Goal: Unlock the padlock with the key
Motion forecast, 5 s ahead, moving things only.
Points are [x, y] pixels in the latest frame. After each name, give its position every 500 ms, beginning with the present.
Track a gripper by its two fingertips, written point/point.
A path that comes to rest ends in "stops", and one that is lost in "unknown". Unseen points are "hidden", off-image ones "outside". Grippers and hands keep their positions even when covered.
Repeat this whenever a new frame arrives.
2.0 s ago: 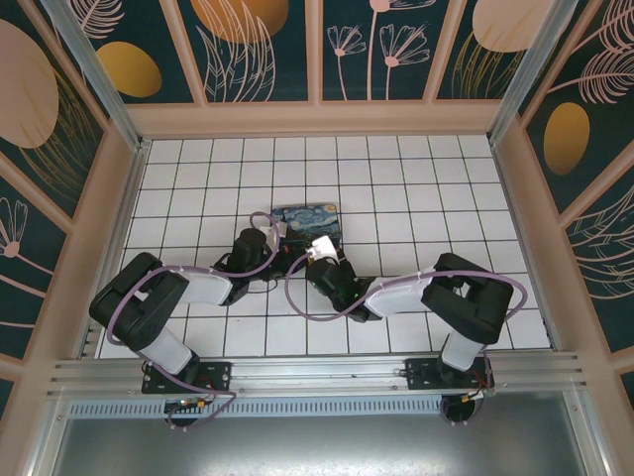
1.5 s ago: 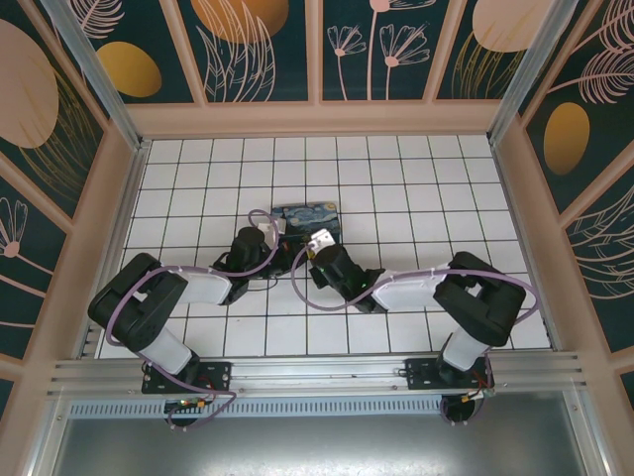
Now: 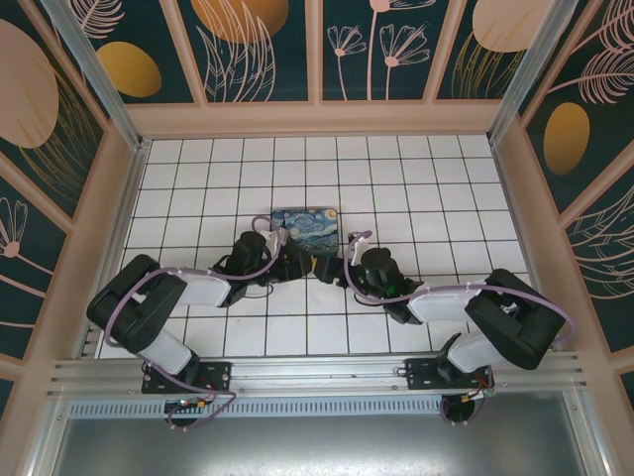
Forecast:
blue Starry Night tin box: [305, 232] [302, 225] [300, 220] [300, 219] [299, 220] [298, 220] [300, 219] [305, 222] [313, 223] [320, 224] [324, 223]
small blue padlock: hidden [313, 256] [310, 253] [308, 251] [308, 251] [308, 251] [310, 252] [320, 254] [328, 254] hidden hidden
small silver key: hidden [317, 265] [313, 263] [311, 262] [310, 262] hidden [311, 266] [315, 265] [324, 262] [333, 262] [336, 262]
robot's left gripper: [300, 267]/[315, 263] [280, 261]/[303, 253] [277, 242]/[300, 234] [278, 236]/[301, 227] [276, 225]/[299, 215] [275, 224]/[298, 214] [274, 223]/[296, 213] [262, 221]/[290, 213] [263, 225]/[295, 223] [271, 229]/[304, 232] [276, 224]/[310, 228]
robot's right gripper: [315, 261]/[332, 262] [307, 242]/[322, 245] [318, 246]/[332, 249] [319, 254]/[330, 255] [311, 253]/[321, 253] [308, 252]/[316, 252] [309, 252]/[310, 252] [321, 254]/[322, 254] [333, 251]/[333, 251] [339, 253]/[340, 253] [346, 254]/[347, 254]

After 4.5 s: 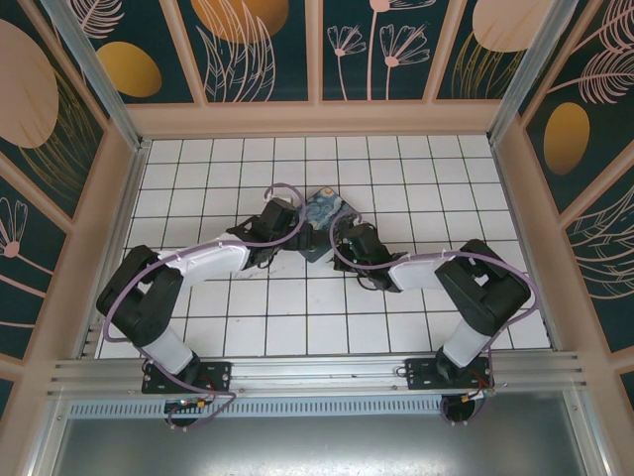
small blue padlock: hidden hidden [345, 248] [345, 248] [346, 245] [350, 235] [362, 221] [361, 230] [324, 270] [309, 276] [295, 281]
small silver key: [333, 262] [336, 262] [339, 262] [338, 261] [339, 257] [344, 244] [356, 233] [357, 242] [323, 283] [310, 288] [297, 293]
robot's left gripper: [271, 229]/[304, 232] [277, 224]/[310, 228] [278, 224]/[311, 228] [280, 225]/[311, 229] [282, 224]/[313, 228] [285, 223]/[315, 227] [286, 223]/[316, 227] [284, 223]/[317, 228] [272, 201]/[308, 203] [256, 184]/[294, 183] [246, 198]/[283, 196]
robot's right gripper: [339, 253]/[340, 253] [346, 254]/[347, 254] [345, 252]/[346, 252] [343, 252]/[343, 252] [346, 246]/[347, 247] [349, 236]/[350, 236] [361, 222]/[362, 222] [359, 235]/[360, 236] [324, 273]/[324, 273] [288, 296]/[289, 296] [299, 286]/[306, 288]

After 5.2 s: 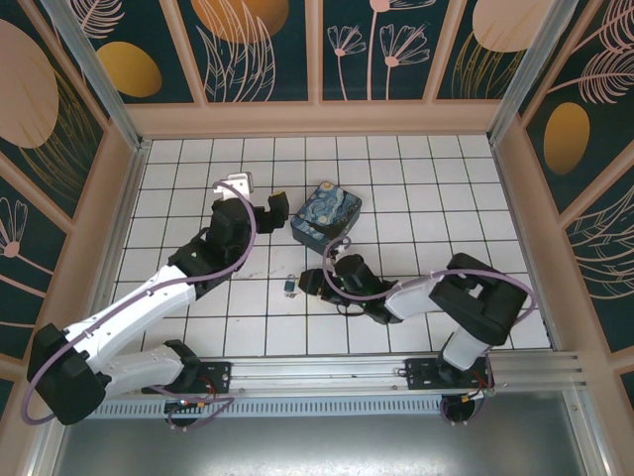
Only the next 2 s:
robot's left gripper: [239, 197]/[277, 194] [222, 193]/[263, 194] [171, 199]/[209, 191] [166, 222]/[202, 214] [171, 218]/[207, 214]
robot's right gripper: [300, 280]/[313, 285] [336, 230]/[360, 239] [436, 201]/[464, 223] [442, 210]/[475, 228] [442, 216]/[476, 228]

